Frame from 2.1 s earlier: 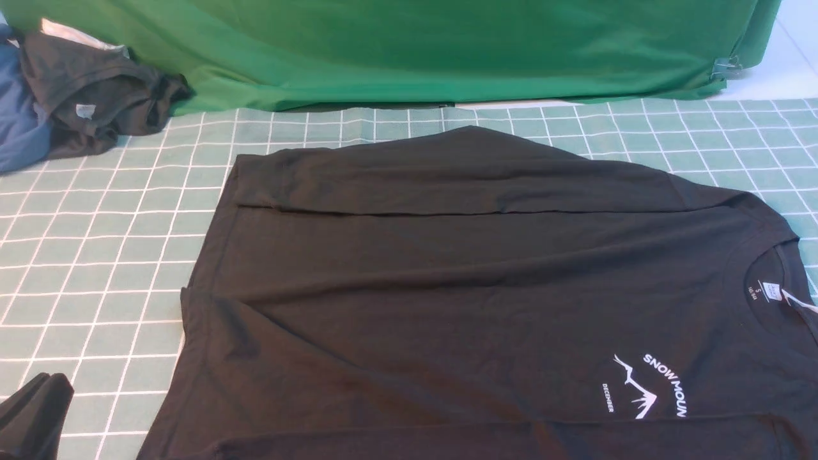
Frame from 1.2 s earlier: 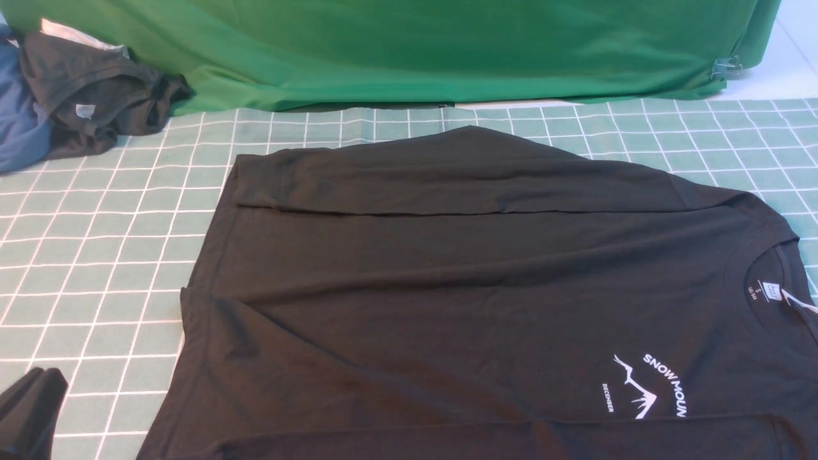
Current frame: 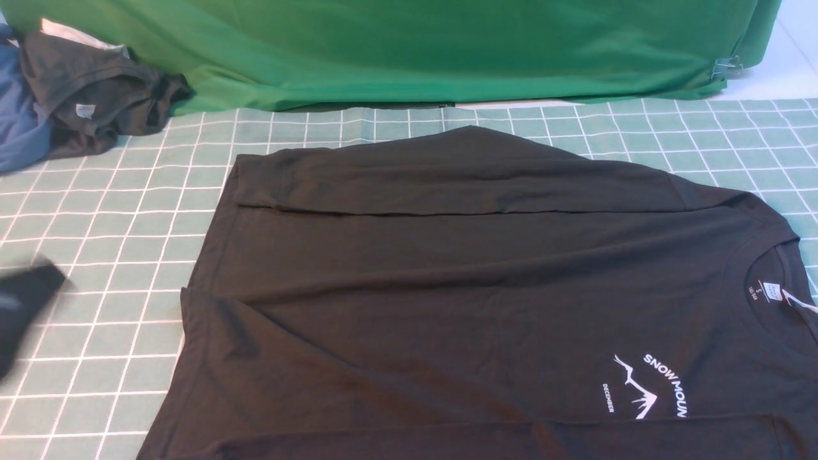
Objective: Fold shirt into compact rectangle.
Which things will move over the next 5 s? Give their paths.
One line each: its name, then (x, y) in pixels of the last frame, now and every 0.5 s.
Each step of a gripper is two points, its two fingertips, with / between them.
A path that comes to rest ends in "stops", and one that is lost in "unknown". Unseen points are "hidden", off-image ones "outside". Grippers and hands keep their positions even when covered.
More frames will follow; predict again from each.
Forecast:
robot's left gripper: (50, 282)/(52, 281) (171, 425)/(171, 425) outside (182, 447)/(208, 452) (158, 448)/outside outside outside outside outside outside outside
robot's right gripper: outside outside (797, 262)/(800, 261) (697, 298)/(699, 297) (694, 306)/(696, 305) (689, 295)/(692, 293) (688, 293)/(692, 291) (687, 293)/(692, 291) (685, 287)/(690, 284) stops

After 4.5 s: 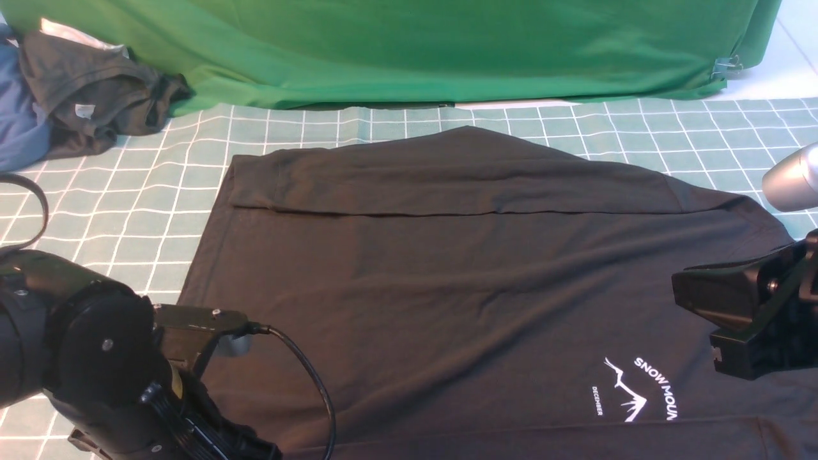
robot's left gripper: outside outside (209, 430)/(212, 431) (207, 270)/(210, 271) (220, 253)/(222, 254) (222, 257)/(240, 263) (140, 371)/(180, 375) outside outside outside outside
robot's right gripper: (683, 287)/(690, 284) (683, 288)/(690, 284) (682, 288)/(691, 283) (682, 288)/(691, 283) (682, 288)/(691, 283) (681, 288)/(692, 283) (680, 289)/(693, 282) (674, 270)/(688, 261) stops

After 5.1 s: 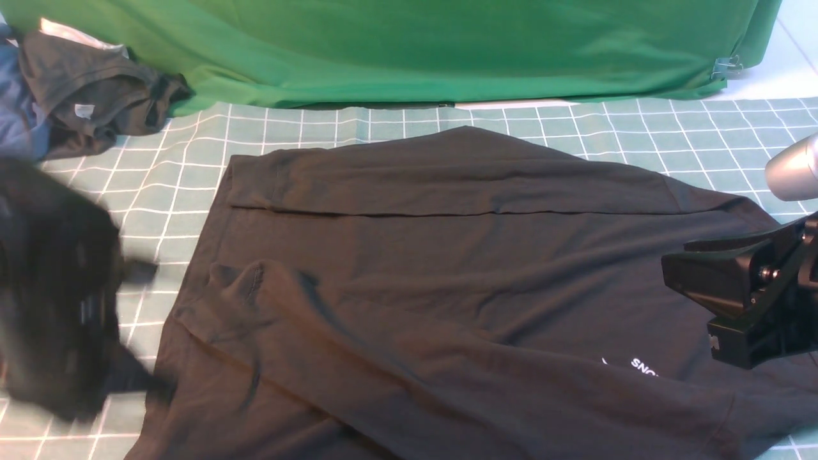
robot's left gripper: (75, 420)/(79, 421) (185, 143)/(190, 143) (223, 174)/(259, 174) (232, 189)/(272, 188) (246, 187)/(248, 187) (235, 165)/(237, 165) (208, 229)/(210, 229) (204, 342)/(207, 342) (153, 380)/(203, 381) outside outside
robot's right gripper: (672, 269)/(690, 259) (672, 270)/(690, 260) (676, 283)/(693, 273) (676, 283)/(693, 273) (675, 284)/(694, 273) (686, 276)/(705, 264) (760, 212)/(762, 211) (753, 227)/(754, 227) (746, 227)/(748, 226) (739, 222)/(741, 221) (737, 256)/(739, 255)

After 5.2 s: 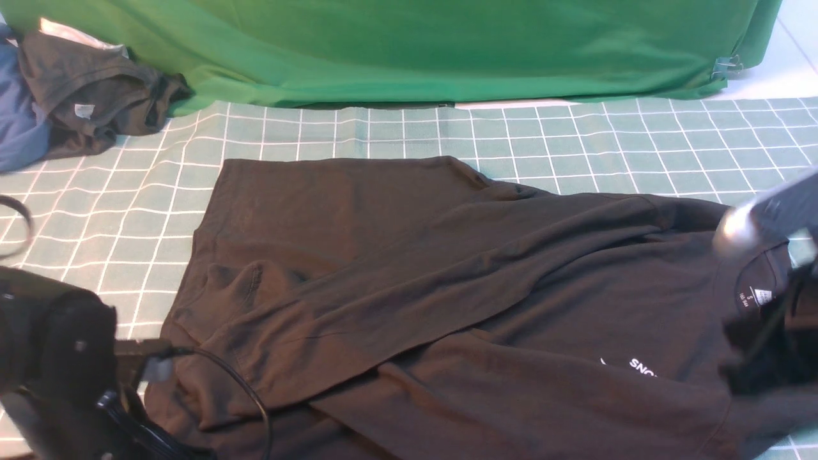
robot's left gripper: outside outside outside outside outside outside outside outside outside (89, 449)/(89, 449) outside
robot's right gripper: (738, 333)/(740, 332) outside/(694, 449) outside/(652, 434) outside/(641, 419) (618, 459)/(640, 418) (619, 459)/(640, 420) (608, 441)/(630, 404) (605, 437)/(627, 399) (605, 437)/(627, 399) (605, 437)/(627, 399) (600, 427)/(622, 390)

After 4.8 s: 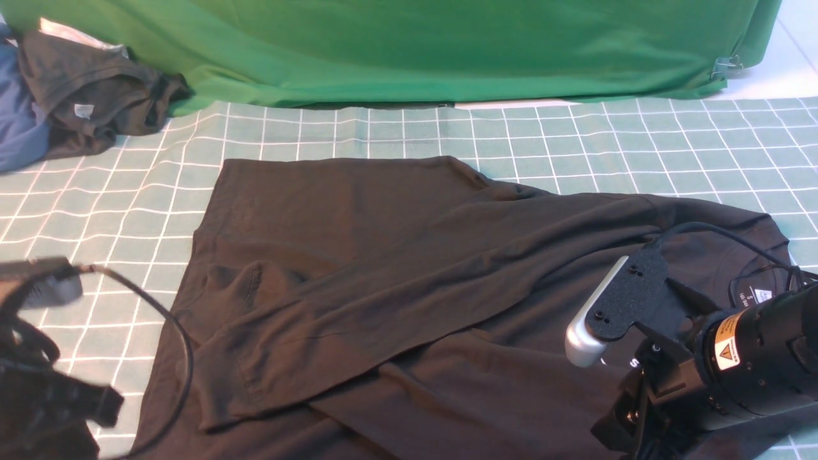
dark long-sleeve shirt with white logo: (467, 330) (467, 330) (467, 330) (467, 330) (466, 329) (464, 326) (461, 322) (465, 281) (469, 239) (473, 230) (476, 230)
robot's left gripper: outside outside outside outside outside (76, 453)/(77, 453) (100, 430)/(101, 429) (155, 253)/(157, 253) (218, 120)/(219, 120) (220, 119)/(227, 117) (167, 95)/(203, 90)
robot's right gripper: (605, 435)/(627, 398) (593, 415)/(616, 378) (592, 414)/(615, 377) (591, 413)/(615, 376) (636, 459)/(655, 418) outside/(641, 459) outside (625, 299)/(627, 296) (602, 168)/(604, 166) (563, 153)/(579, 134) (616, 76)/(624, 70)

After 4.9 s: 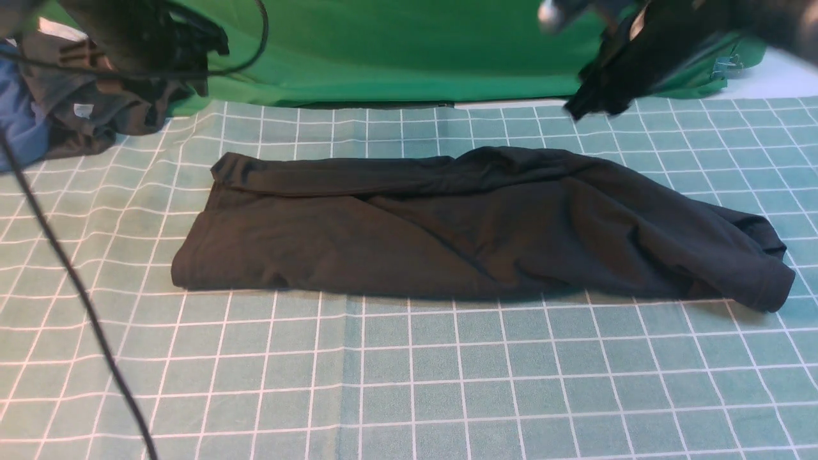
dark long-sleeve shirt with white logo: (476, 230) (476, 230) (476, 230) (474, 231) (457, 238) (390, 258) (349, 276) (353, 275) (360, 274) (357, 277) (353, 280)
robot's left gripper: (158, 92)/(202, 87) (212, 248)/(213, 248) (166, 245)/(220, 245) (191, 275)/(226, 275) (168, 249)/(171, 249) (85, 300)/(88, 300) (39, 328)/(43, 328) (46, 325)/(49, 324) (51, 323)/(55, 323) (48, 323)/(60, 322) (34, 235)/(72, 231)
robot's right gripper: (593, 102)/(610, 89) (660, 98)/(662, 96) (628, 182)/(630, 181) (628, 184)/(630, 183) (742, 170)/(744, 169) (736, 219)/(768, 210) (661, 262)/(706, 256) (649, 281)/(654, 280) (661, 215)/(665, 214) (674, 213)/(714, 202) (703, 136)/(706, 135)

